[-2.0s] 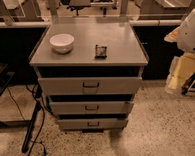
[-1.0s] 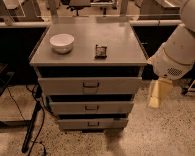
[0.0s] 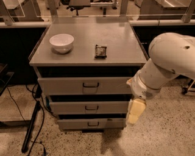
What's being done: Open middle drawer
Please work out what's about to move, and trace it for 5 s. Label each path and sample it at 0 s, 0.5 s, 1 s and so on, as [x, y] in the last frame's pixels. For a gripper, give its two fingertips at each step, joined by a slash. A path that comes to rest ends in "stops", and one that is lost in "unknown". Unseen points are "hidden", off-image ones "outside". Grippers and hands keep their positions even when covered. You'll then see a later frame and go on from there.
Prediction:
robot gripper: [127, 82]/[130, 124] [123, 86]/[125, 127] [119, 91]/[121, 130] [115, 95]/[117, 133] [111, 99]/[113, 135] [107, 103]/[109, 138] [103, 105]/[104, 138] [100, 107]/[101, 139] [97, 108]/[97, 139] [96, 108]/[95, 137] [94, 108]/[92, 137]

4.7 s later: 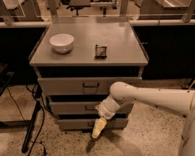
robot gripper: [95, 108]/[94, 137] [93, 108]/[91, 137] [90, 108]/[87, 134] [90, 108]/[86, 133] [88, 107]/[84, 129] [87, 109]/[83, 132] [87, 111]/[83, 135] [90, 114]/[87, 141] [92, 117]/[91, 147] [93, 117]/[91, 146] [90, 114]/[89, 142]

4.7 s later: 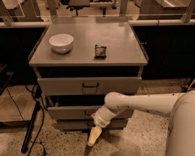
gray drawer with black handle: [91, 109] [91, 109] [91, 109] [91, 109] [91, 109] [92, 111] [92, 113] [91, 115] [92, 114] [92, 115] [91, 118]
robot gripper: [91, 115]/[90, 145] [90, 113]/[88, 141] [89, 112]/[87, 138] [89, 111]/[86, 136] [88, 113]/[86, 138] [89, 117]/[88, 143] [90, 121]/[90, 148] [90, 123]/[91, 151] [90, 122]/[91, 149] [91, 125]/[92, 152] [93, 131]/[95, 155]

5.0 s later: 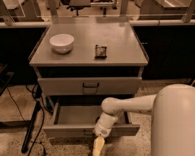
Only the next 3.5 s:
robot gripper: [93, 131]/[95, 155] [97, 141]/[102, 155] [99, 143]/[104, 155] [100, 139]/[104, 155] [102, 131]/[102, 155] [104, 127]/[103, 154] [106, 123]/[104, 151] [105, 124]/[103, 149]

